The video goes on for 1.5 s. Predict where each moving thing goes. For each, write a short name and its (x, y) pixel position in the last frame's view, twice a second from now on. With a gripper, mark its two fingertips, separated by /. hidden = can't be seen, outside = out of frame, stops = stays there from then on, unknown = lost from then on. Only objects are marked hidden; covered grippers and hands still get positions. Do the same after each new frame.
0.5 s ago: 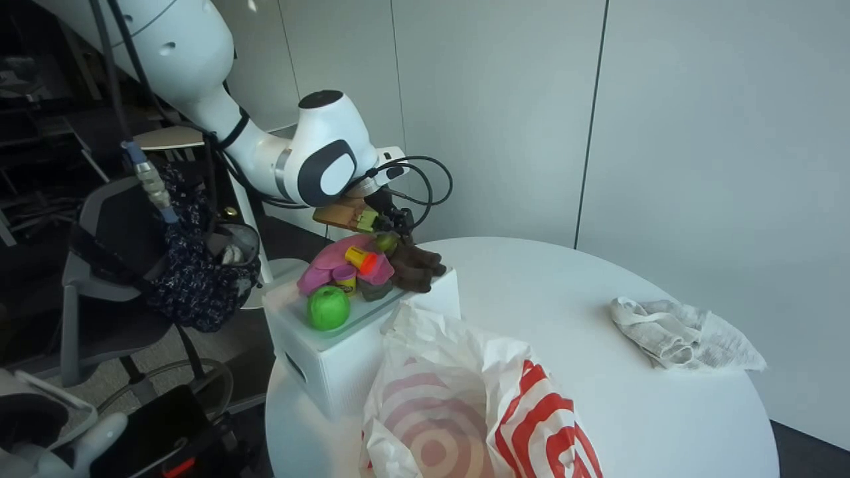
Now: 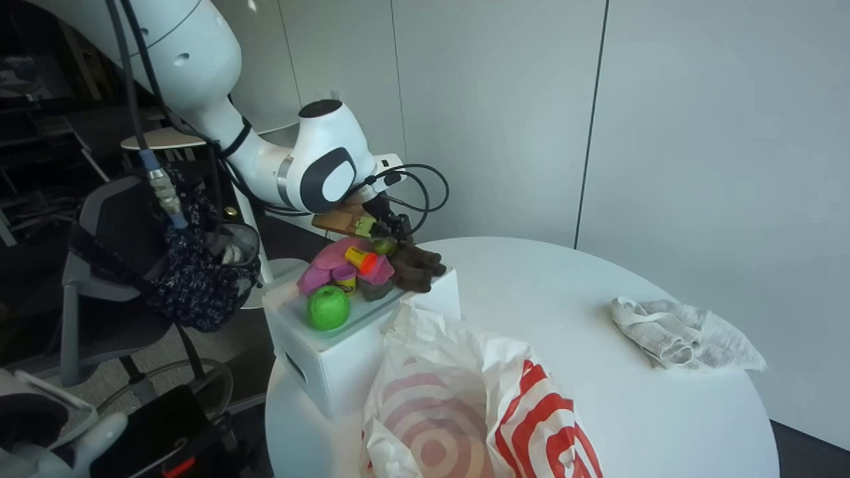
gripper: (396, 247)/(373, 241) (395, 247)/(365, 239) (406, 232)/(374, 224) (393, 242)/(361, 231)

